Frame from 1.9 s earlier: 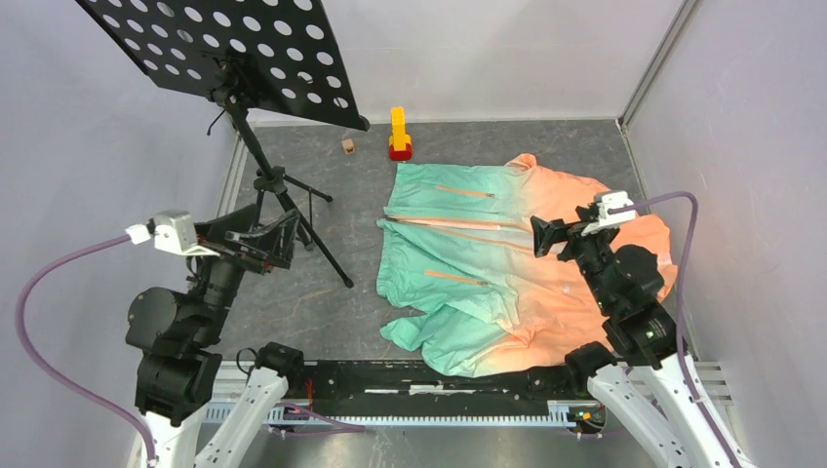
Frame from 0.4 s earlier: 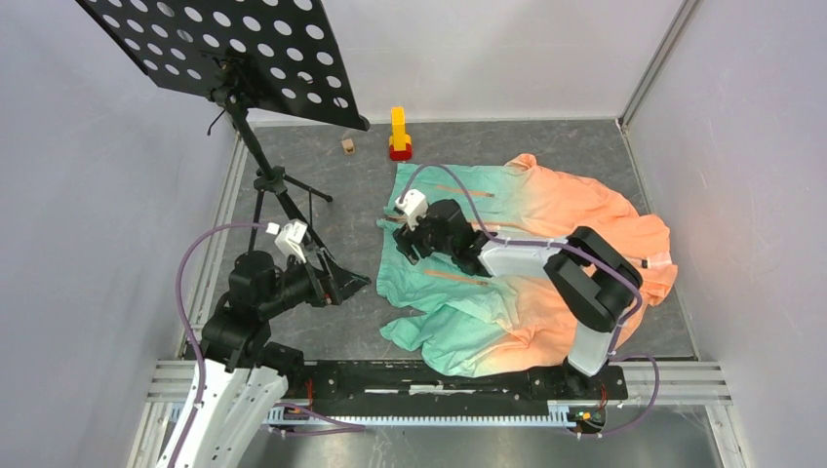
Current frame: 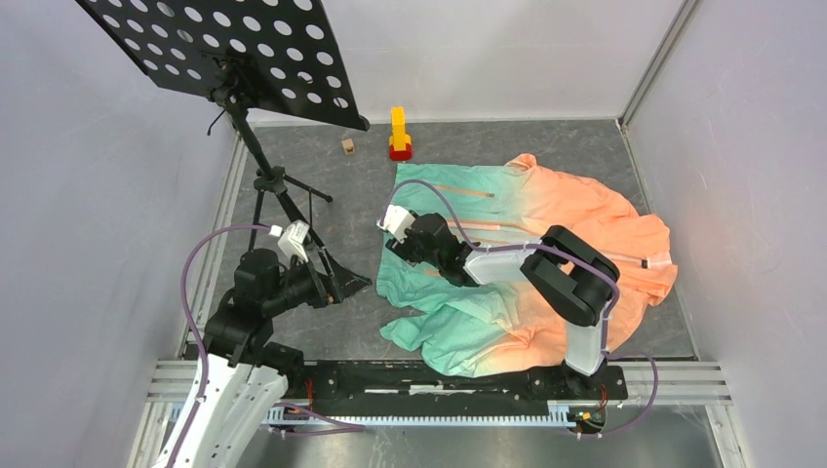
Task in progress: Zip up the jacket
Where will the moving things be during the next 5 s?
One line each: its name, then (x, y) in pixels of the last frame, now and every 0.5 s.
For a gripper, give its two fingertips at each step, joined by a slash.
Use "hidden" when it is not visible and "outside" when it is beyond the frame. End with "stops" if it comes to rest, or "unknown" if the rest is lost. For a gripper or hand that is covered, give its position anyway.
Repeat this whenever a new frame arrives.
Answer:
robot's left gripper: (350, 284)/(369, 280) (353, 284)/(370, 277) (363, 279)/(378, 269) (361, 280)/(375, 272) (360, 282)/(374, 274) (363, 280)/(377, 271) (374, 290)/(388, 283) (369, 289)/(384, 283) (367, 290)/(382, 284) (368, 289)/(384, 281) (373, 283)/(389, 275)
robot's right gripper: (401, 244)/(412, 228) (403, 230)/(405, 228) (415, 250)/(419, 246) (391, 228)/(400, 215) (393, 226)/(394, 226) (410, 247)/(410, 247) (414, 296)/(421, 283) (406, 292)/(407, 276) (405, 295)/(403, 278) (401, 285)/(401, 285) (410, 281)/(414, 258)

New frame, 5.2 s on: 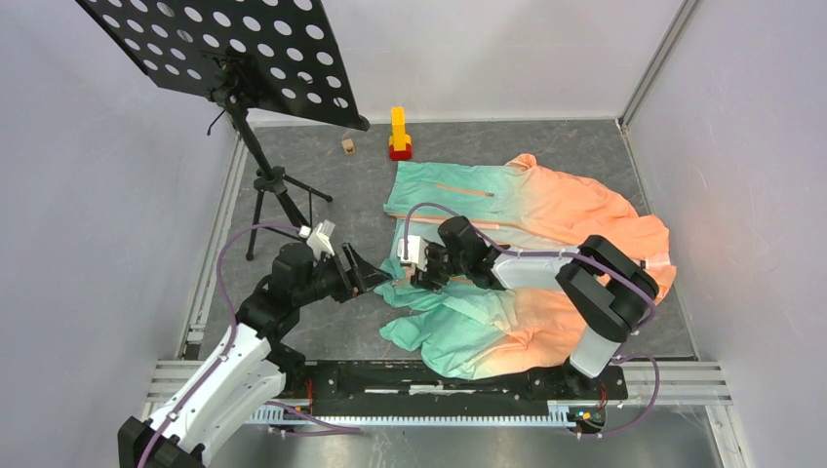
robot's left gripper: (374, 283)/(390, 276) (374, 283)/(389, 275) (389, 271)/(401, 265) (389, 274)/(402, 270) (389, 269)/(395, 268) (393, 273)/(393, 273) (392, 279)/(392, 279) stops
robot's right gripper: (414, 285)/(415, 261) (415, 277)/(415, 277) (418, 274)/(418, 274) (414, 266)/(414, 266) (412, 266)/(412, 266) (418, 274)/(423, 261) (410, 279)/(411, 261) (402, 279)/(402, 278) (403, 278)/(403, 278) (401, 274)/(401, 274) (403, 262)/(411, 247)

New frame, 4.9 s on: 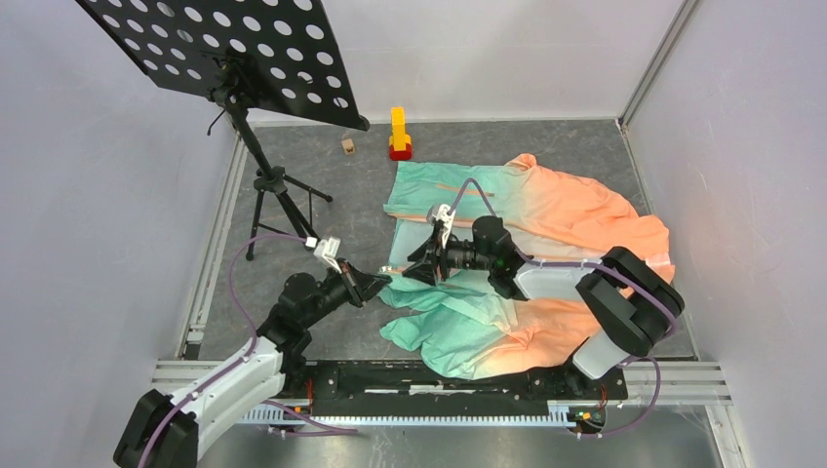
robot's left gripper: (389, 276)/(389, 276) (383, 286)/(383, 286) stops
robot's right gripper: (403, 272)/(408, 259) (391, 223)/(403, 210) (390, 216)/(398, 202) (388, 213)/(397, 198) (390, 208)/(399, 195) (390, 207)/(393, 203) (388, 208)/(391, 202) (394, 223)/(401, 210) (392, 217)/(395, 212) stops

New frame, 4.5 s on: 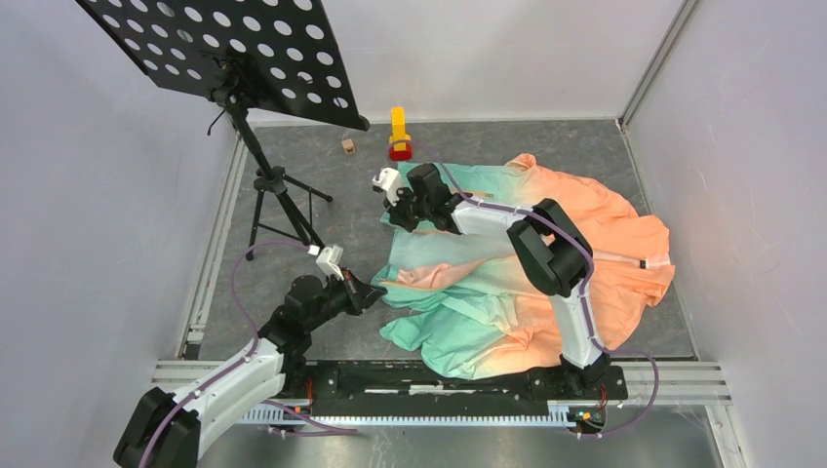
robot's right gripper: (391, 220)/(392, 219) (394, 220)/(400, 214) (396, 227)/(407, 212) (393, 218)/(393, 217) (391, 206)/(395, 199) (386, 218)/(387, 217) (386, 234)/(387, 233) (383, 235)/(388, 227) (378, 235)/(382, 224) (379, 235)/(379, 235) (392, 225)/(392, 225)

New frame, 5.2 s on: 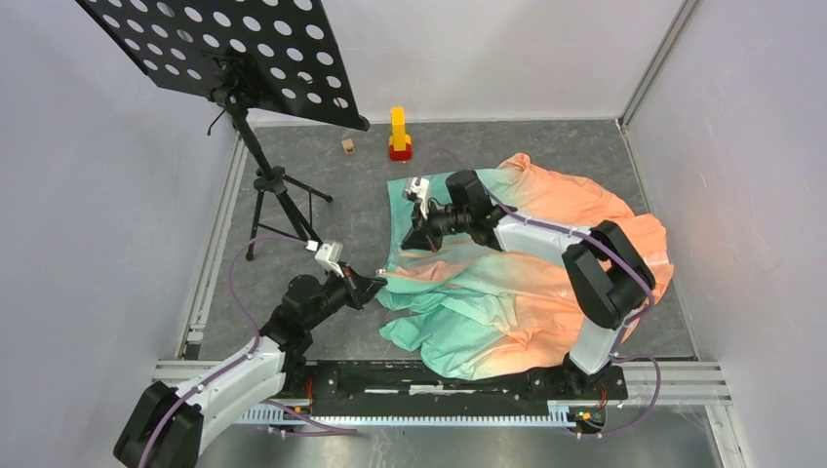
robot's right gripper: (402, 245)/(402, 245) (408, 253)/(408, 253) (402, 261)/(402, 261) (401, 264)/(401, 264) (401, 265)/(401, 265) (399, 269)/(399, 269) (400, 267)/(400, 267) (400, 266)/(400, 266) (400, 267)/(400, 267) (398, 269)/(398, 269) (395, 272)/(395, 272)

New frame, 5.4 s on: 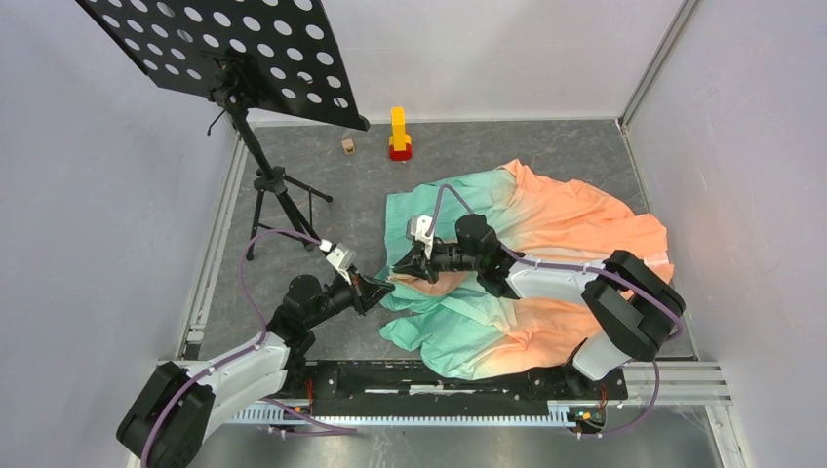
robot's left gripper: (393, 284)/(393, 284) (393, 284)/(393, 284) (392, 280)/(392, 280) (379, 280)/(390, 282) (361, 266)/(375, 259) (371, 263)/(381, 261) (377, 259)/(380, 259) (380, 260)/(381, 260) (383, 260)/(389, 260) (368, 243)/(381, 239) (376, 246)/(384, 241)
robot's right gripper: (393, 269)/(393, 269) (387, 272)/(387, 272) (384, 268)/(384, 268) (385, 257)/(385, 257) stops

